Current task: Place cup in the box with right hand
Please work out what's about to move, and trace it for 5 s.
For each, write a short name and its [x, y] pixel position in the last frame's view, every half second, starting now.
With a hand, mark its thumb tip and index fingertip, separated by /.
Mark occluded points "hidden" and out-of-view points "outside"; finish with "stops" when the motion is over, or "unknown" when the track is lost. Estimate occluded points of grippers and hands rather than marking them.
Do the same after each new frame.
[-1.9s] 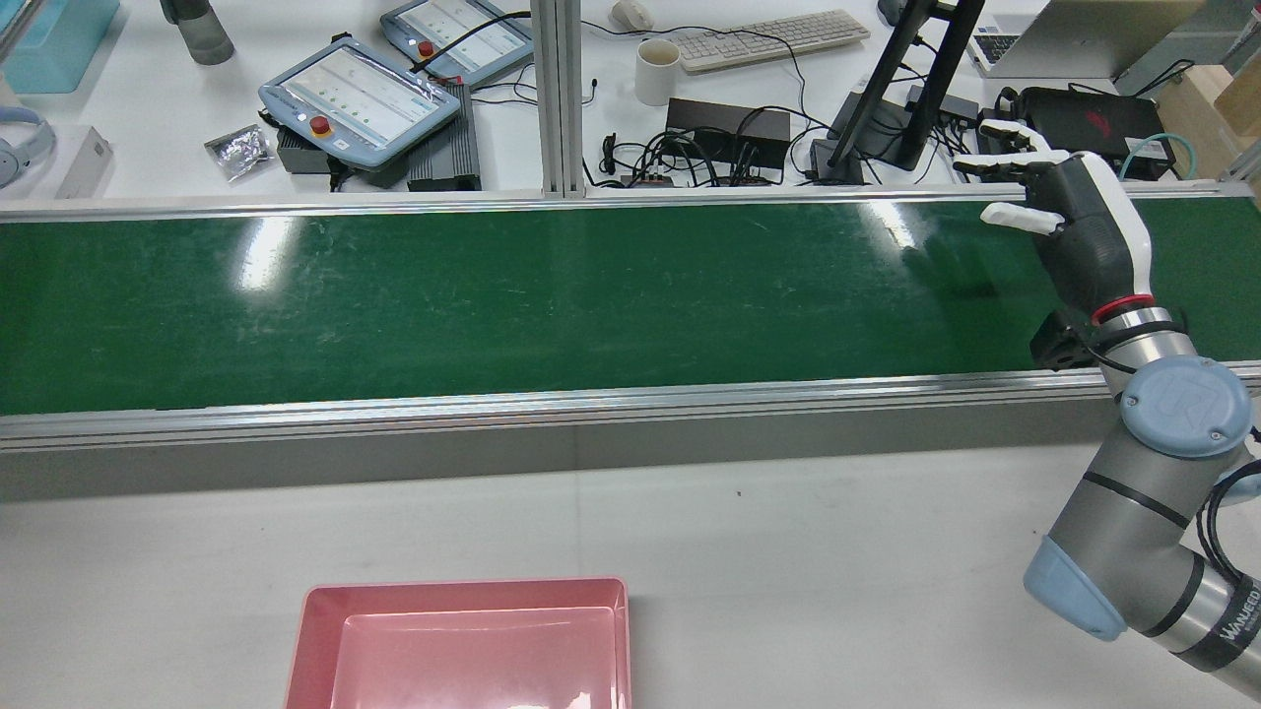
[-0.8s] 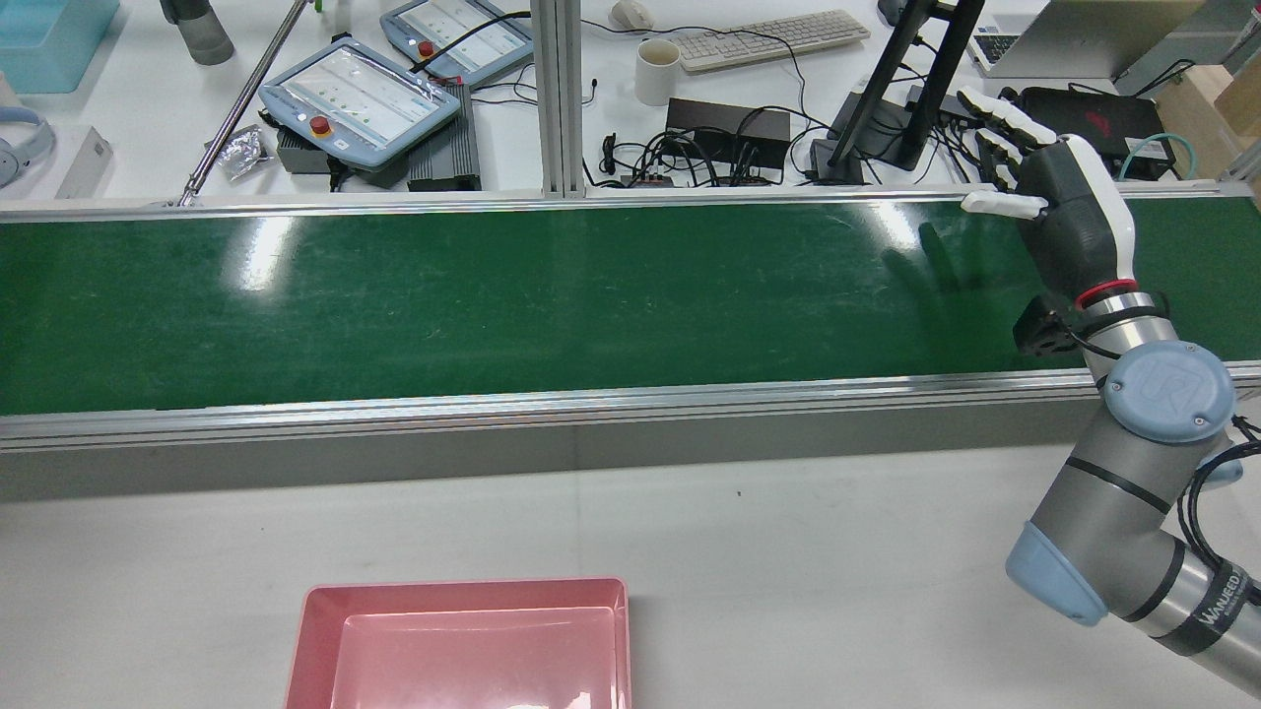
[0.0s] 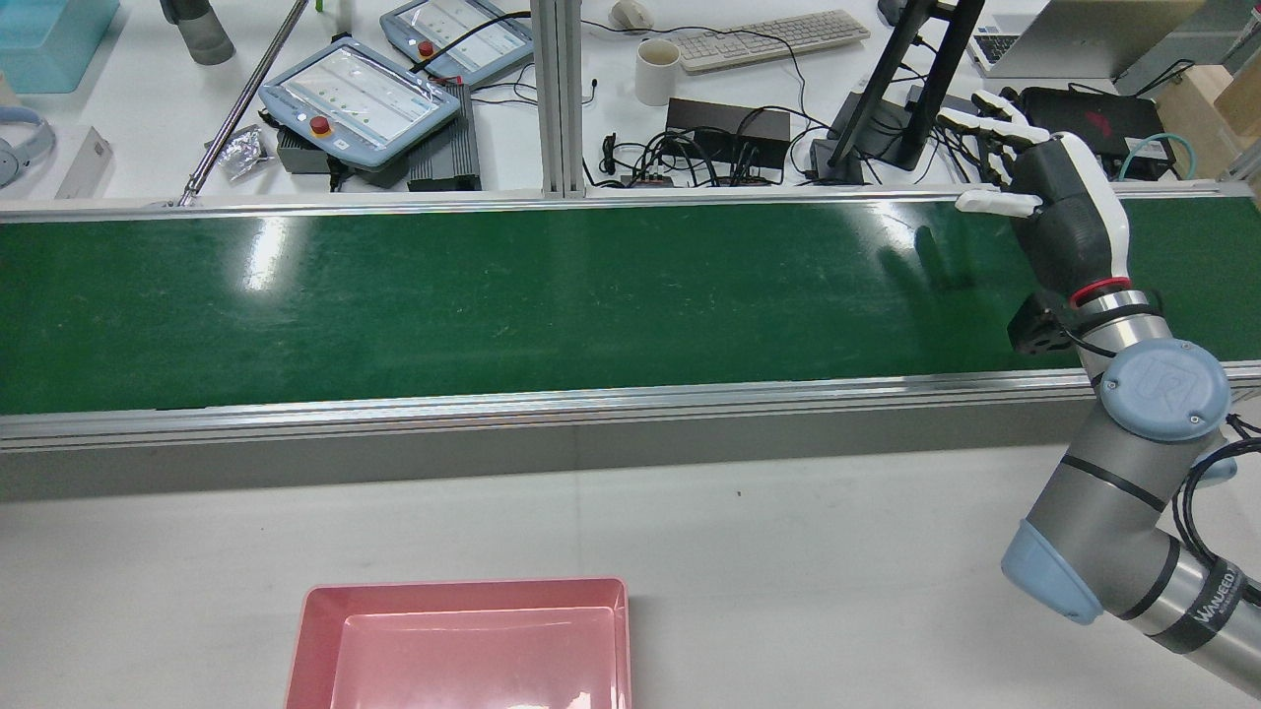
blue plastic cup: hidden [0, 266] [23, 252] [51, 237] [108, 235] [165, 234] [218, 232] [272, 231] [323, 228] [376, 227] [425, 225]
white and black robot hand: [956, 201]/[940, 114] [925, 182]/[905, 105] [849, 156]/[836, 103] [764, 128]/[760, 100] [764, 170]/[772, 109] [775, 206]/[792, 117] [856, 201]/[852, 124] [936, 196]/[913, 131] [943, 184]/[915, 120] [936, 191]/[907, 116] [919, 205]/[892, 130]
human hand on the left: outside [598, 11]/[588, 33] [621, 14]/[611, 31] [648, 16]/[636, 26] stops

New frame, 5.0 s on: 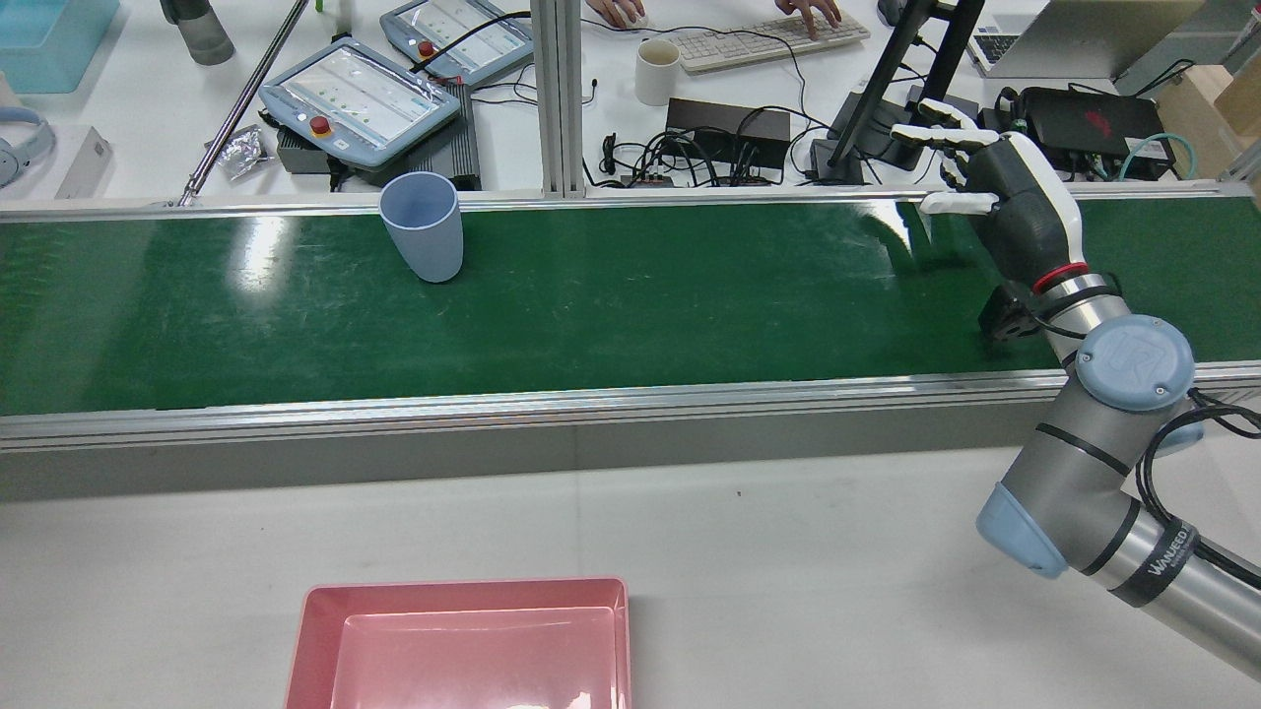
blue plastic cup: [424, 225] [476, 224] [527, 223] [580, 221] [631, 220] [679, 219] [727, 218] [777, 217] [823, 216] [869, 215] [897, 212]
white and black robot hand: [920, 205]/[893, 130] [898, 207]/[871, 135] [877, 209]/[849, 139] [866, 224]/[842, 154] [862, 233]/[838, 161] [859, 237]/[837, 166] [855, 240]/[834, 170] [849, 243]/[833, 173] [846, 249]/[840, 176] [872, 239]/[858, 168] [887, 232]/[897, 167]
human hand on the right: [786, 12]/[814, 37] [787, 11]/[814, 37] [788, 10]/[814, 37] [789, 5]/[801, 25] [759, 11]/[767, 26] [721, 22]/[737, 39] outside outside outside outside outside

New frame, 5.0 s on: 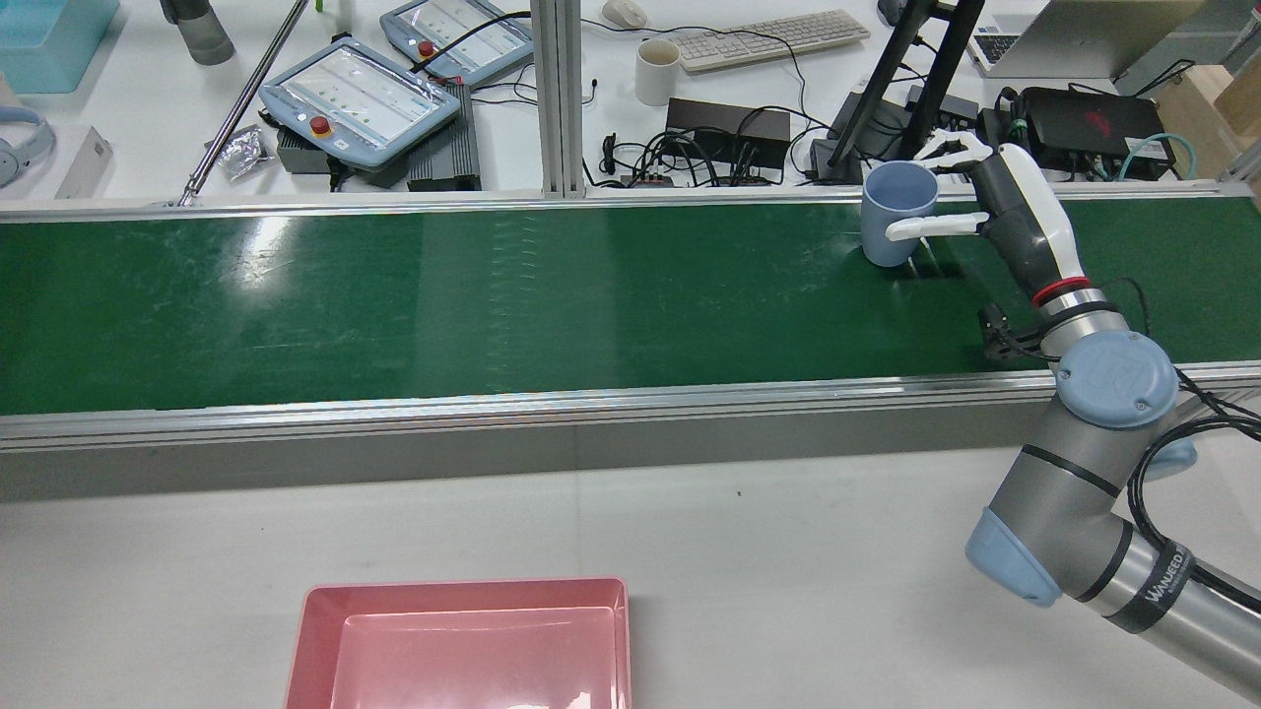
blue plastic cup: [896, 213] [898, 189] [822, 206] [690, 350] [588, 535] [544, 625] [559, 637] [576, 675] [574, 672] [570, 668] [560, 666]
white and black robot hand: [887, 232]/[896, 167] [887, 211]/[898, 142] [817, 245]/[821, 151] [699, 410]/[674, 291] [601, 603]/[559, 475] [556, 687]/[518, 564] [538, 701]/[490, 579] [630, 578]/[568, 459] [838, 333]/[778, 234] [1078, 170]/[1029, 99] [1235, 132]/[1194, 77]

